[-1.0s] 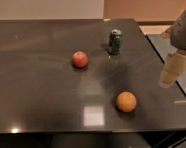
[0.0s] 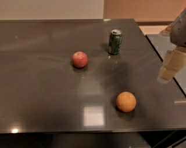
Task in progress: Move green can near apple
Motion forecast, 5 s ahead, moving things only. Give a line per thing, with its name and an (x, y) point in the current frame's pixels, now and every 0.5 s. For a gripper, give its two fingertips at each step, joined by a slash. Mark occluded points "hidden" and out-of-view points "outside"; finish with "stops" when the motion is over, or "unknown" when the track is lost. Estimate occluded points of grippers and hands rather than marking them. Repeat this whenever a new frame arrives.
green soda can: (115, 42) (115, 42) (115, 42) (115, 42) (115, 42) (115, 42) (115, 42) (115, 42) (115, 42) (113, 42) (110, 42)
robot gripper: (162, 80)/(160, 34) (152, 69)/(154, 30) (141, 58)/(147, 26) (132, 50)/(141, 24) (125, 48)/(135, 27) (120, 46)/(129, 29) (115, 46)/(124, 30) (113, 45)/(120, 32) (113, 43)/(117, 35) (111, 42)/(115, 35) (109, 43)/(112, 36)

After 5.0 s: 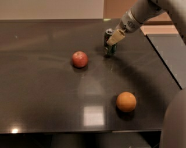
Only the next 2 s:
green soda can: (110, 42) (105, 47) (101, 51) (99, 53) (98, 54)
robot gripper: (109, 43)/(112, 36) (104, 48)/(107, 39) (100, 52)/(102, 42) (98, 55)/(100, 44) (98, 56)/(99, 45)

